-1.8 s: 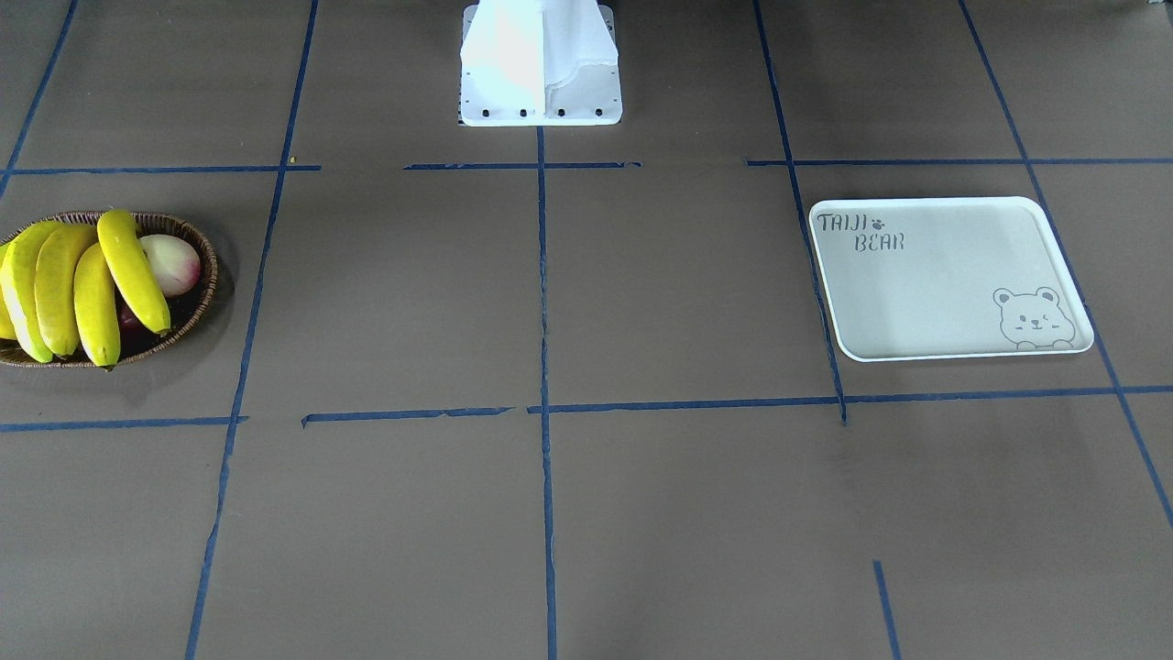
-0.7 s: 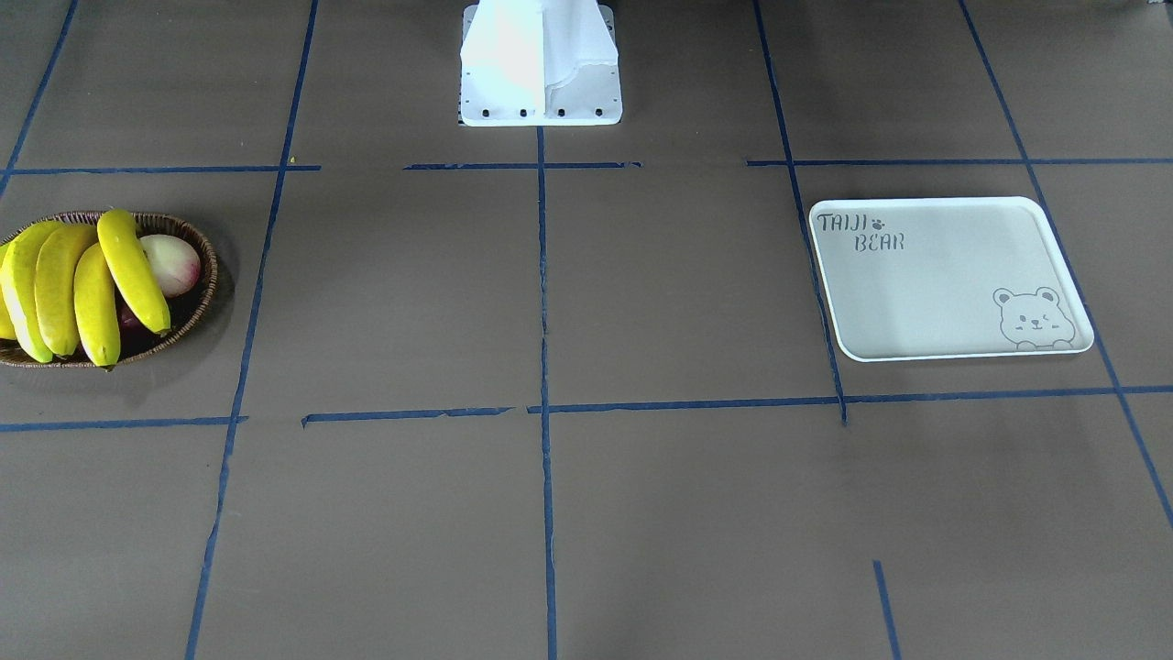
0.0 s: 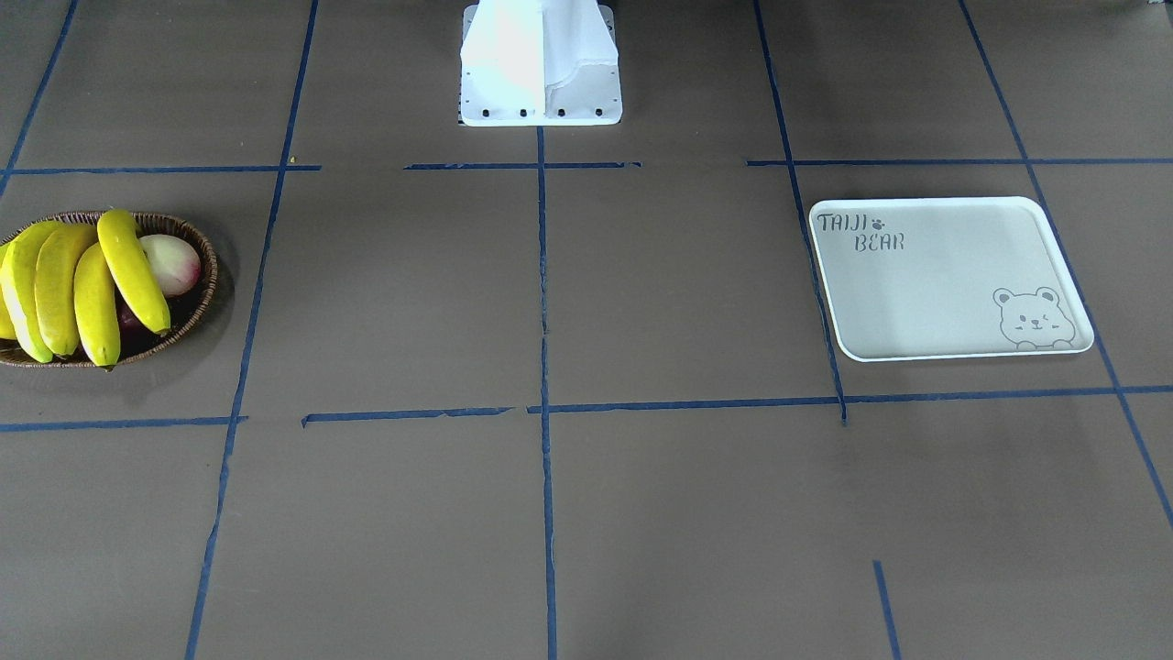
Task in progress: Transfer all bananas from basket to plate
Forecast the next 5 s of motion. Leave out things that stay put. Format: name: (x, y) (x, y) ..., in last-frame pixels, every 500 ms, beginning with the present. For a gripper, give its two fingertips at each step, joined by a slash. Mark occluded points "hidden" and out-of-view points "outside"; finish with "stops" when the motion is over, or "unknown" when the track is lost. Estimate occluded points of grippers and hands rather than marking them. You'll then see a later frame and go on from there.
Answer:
yellow banana: (132, 269) (132, 269) (132, 269) (132, 269) (132, 269) (132, 269) (132, 269) (132, 269) (132, 269) (132, 269) (159, 268)
robot's right gripper: outside outside outside (104, 221)/(22, 245) (144, 240)/(72, 263) (162, 246)/(95, 269) (162, 239)/(94, 262) (153, 225)/(85, 247) (157, 224)/(89, 246) (152, 230)/(100, 247) (140, 237)/(111, 246)

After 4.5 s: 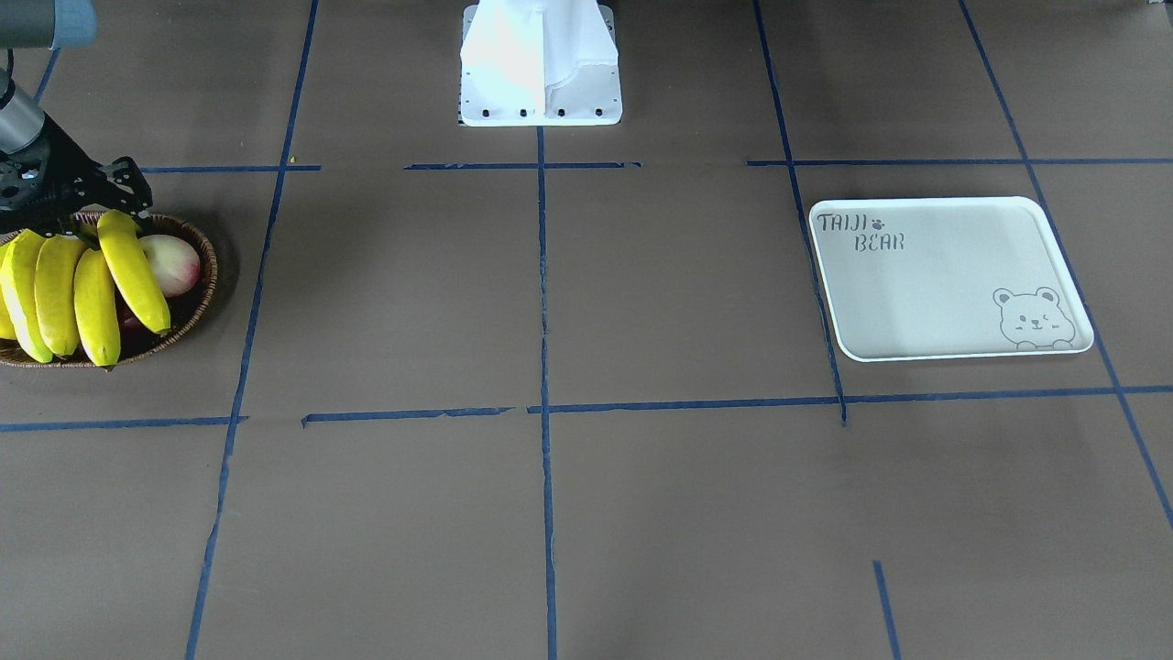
yellow banana: (132, 269) (162, 268) (192, 267) (276, 254) (428, 229) (496, 206) (534, 185) (538, 182) (553, 191) (568, 201) (596, 213)
robot's left gripper: outside outside outside (1168, 299)/(1109, 294) (1013, 323)/(966, 319) (800, 299)/(756, 295) (651, 268)/(601, 266) (574, 237)/(521, 233) (554, 222)/(504, 217) (537, 226)/(515, 224) (580, 261)/(560, 261)
robot's right gripper: (150, 232)/(103, 247) (138, 236)/(109, 245) (140, 212)/(111, 223) (282, 226)/(256, 234) (444, 201)/(421, 211) (525, 153)/(504, 168) (543, 143)/(522, 158) (553, 138)/(532, 153) (555, 136)/(533, 152) (556, 132)/(529, 152) (550, 102)/(497, 144)

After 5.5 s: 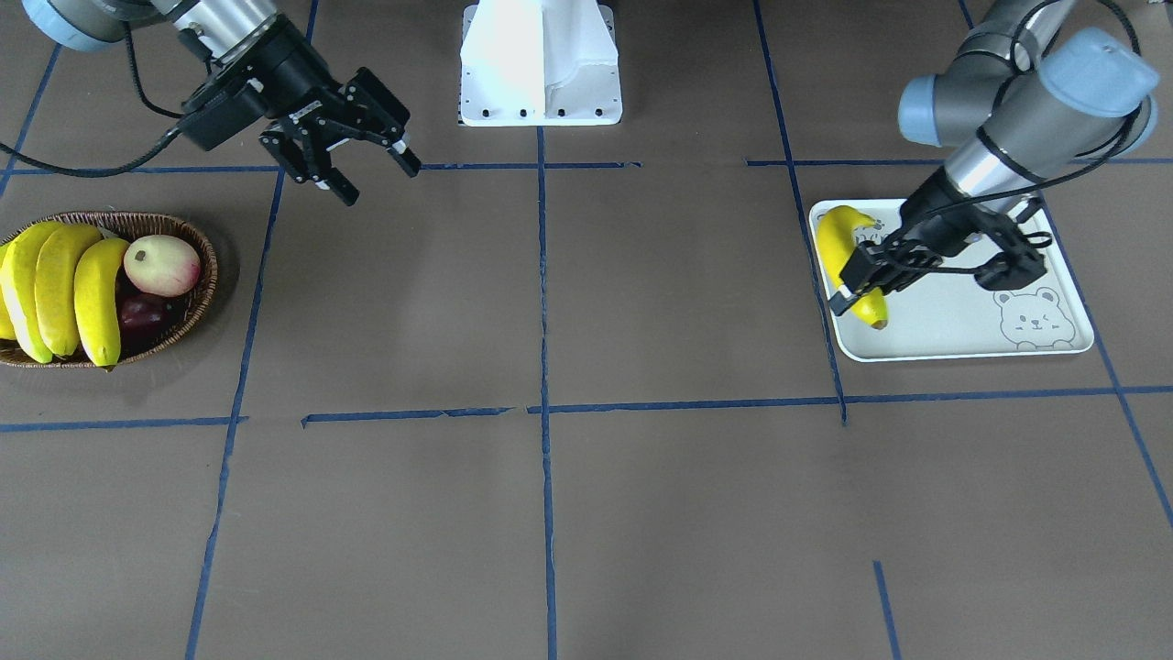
yellow banana: (849, 262) (917, 260) (986, 258) (1021, 263) (1012, 277) stops
robot's left gripper: (825, 313)/(808, 314) (986, 286)/(966, 285) (1025, 298)/(1004, 299) (1024, 301)/(1002, 303) (1033, 294)/(980, 296) (1025, 292)/(972, 292) (1016, 274)/(961, 277) (1006, 269)/(951, 272) (991, 271)/(938, 275) stops
robot's right gripper: (429, 164)/(373, 193) (304, 242)/(234, 259) (271, 263)/(199, 278) (269, 264)/(196, 279) (255, 264)/(183, 278) (178, 259)/(102, 274) (90, 240)/(10, 255) (18, 219)/outside (16, 229)/outside (37, 235)/outside (47, 241)/(2, 252)

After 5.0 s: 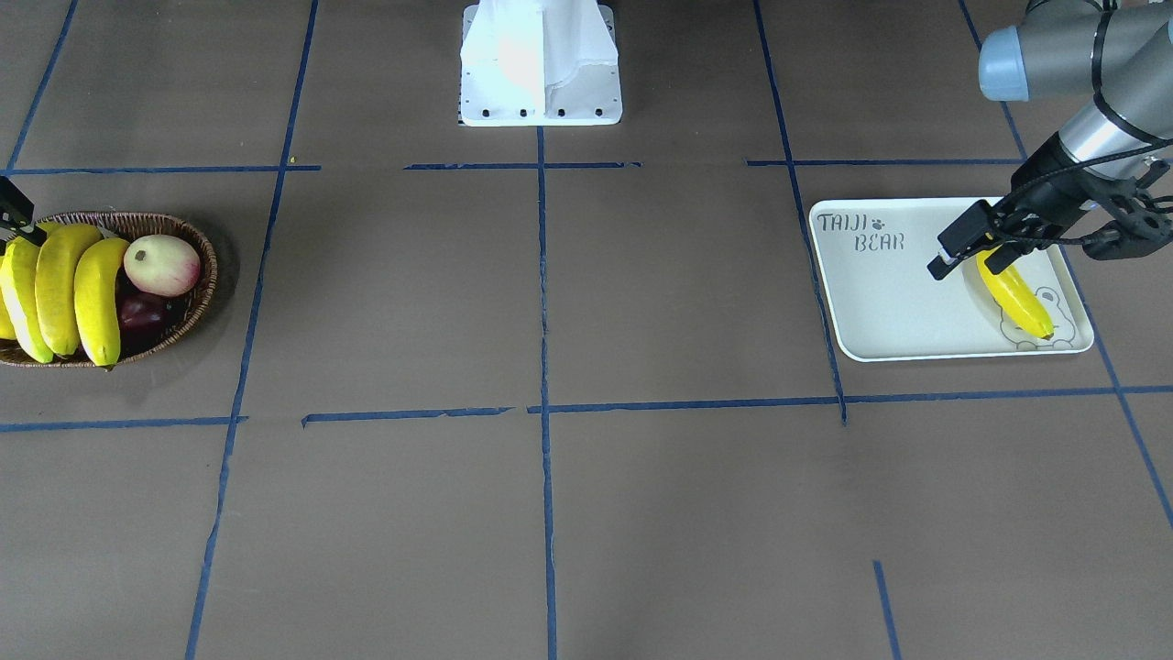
greenish-yellow banana: (24, 290) (15, 286) (9, 275) (7, 259) (139, 264) (318, 260) (442, 227) (509, 208) (511, 207) (514, 206) (558, 213)
robot's left gripper: (987, 271)/(934, 276) (986, 272)/(933, 276) (985, 273)/(932, 276) (978, 278)/(925, 282) (909, 277)/(857, 279) (760, 247)/(710, 249) (659, 229)/(604, 227) (572, 231)/(512, 228) (541, 232)/(480, 228) (518, 234)/(486, 232) (515, 236)/(493, 235)
robot's right gripper: (47, 240)/(1, 252) (33, 245)/(10, 251) outside outside (117, 219)/(96, 230) (362, 200)/(341, 212) (491, 165)/(470, 178) (513, 157)/(492, 170) (517, 155)/(496, 168) (516, 155)/(495, 169) (518, 134)/(481, 160)

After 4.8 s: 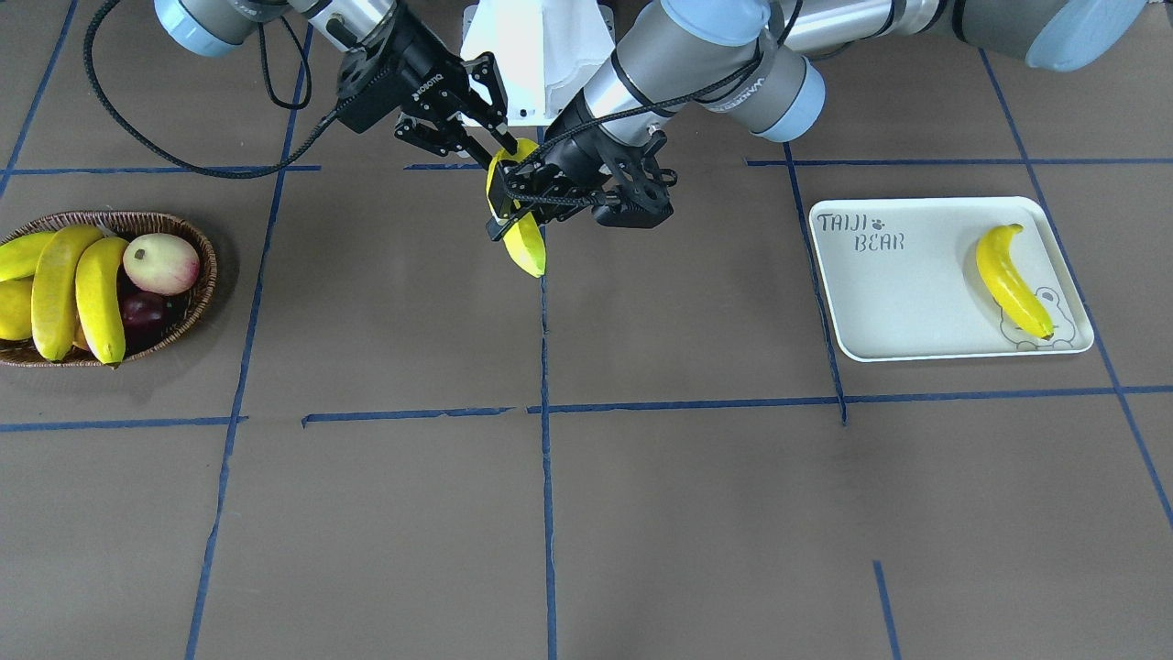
greenish-yellow banana: (515, 205) (641, 229) (766, 252) (865, 257) (951, 255) (958, 265) (964, 275) stops
robot's left gripper: (513, 234)/(491, 233) (538, 258)/(515, 258) (716, 302)/(696, 306) (882, 276)/(863, 280) (946, 282)/(927, 287) (994, 293)/(952, 306) (996, 299)/(939, 314) (933, 297)/(875, 306) (869, 283)/(811, 296) (841, 282)/(784, 294) (834, 280)/(777, 293)
robot's right gripper: (515, 148)/(493, 162) (508, 115)/(451, 156) (401, 142)/(342, 178) (269, 206)/(207, 233) (254, 224)/(192, 249) (255, 226)/(192, 251) (240, 227)/(177, 251) (136, 228)/(69, 250) (68, 234)/outside (82, 242)/(8, 256) (89, 243)/(21, 256)

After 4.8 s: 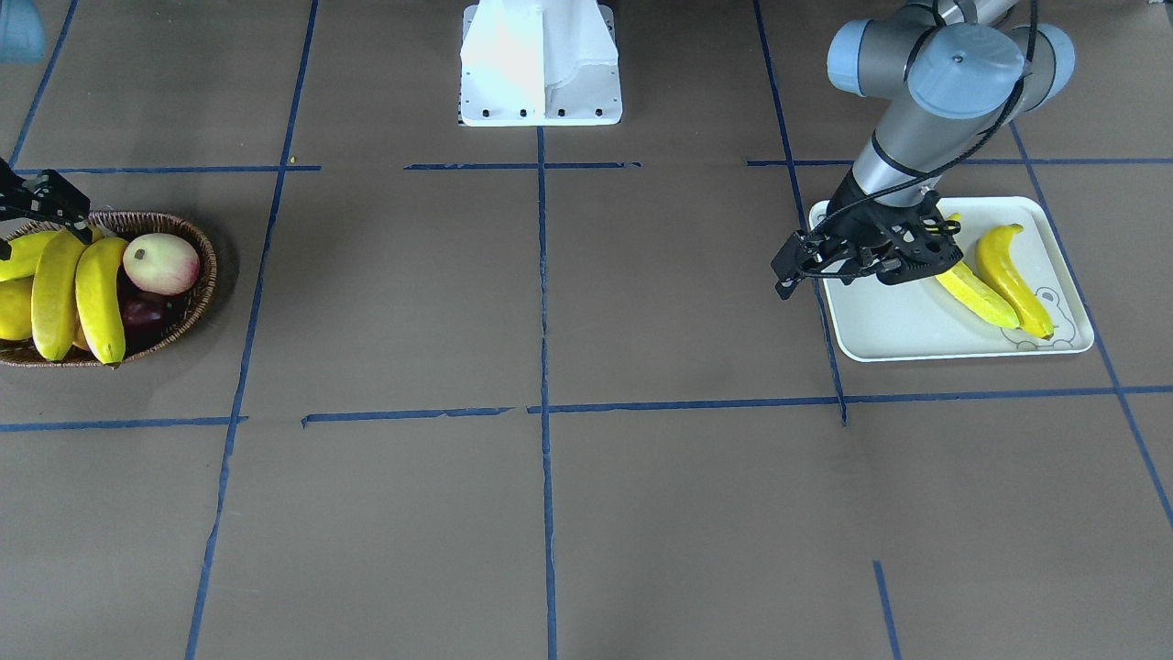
thick golden-yellow banana: (57, 290) (55, 290) (54, 290) (46, 279) (30, 253) (14, 228) (53, 225) (207, 269) (308, 250) (401, 223) (495, 197)
robot's left gripper: (837, 281)/(780, 294) (830, 279)/(773, 292) (830, 279)/(773, 292) (829, 279)/(773, 291) (828, 276)/(771, 288) (826, 274)/(769, 286) (811, 273)/(754, 284) (753, 266)/(699, 272) (703, 253)/(655, 252) (656, 236)/(609, 238) (592, 223)/(542, 227)
robot's right gripper: (90, 242)/(17, 256) (85, 246)/(24, 258) (84, 246)/(22, 258) (82, 249)/(25, 259) (64, 251)/(34, 257) outside (8, 217)/outside (226, 227)/(202, 234) (422, 205)/(398, 214) (510, 165)/(486, 177) (535, 153)/(511, 166)

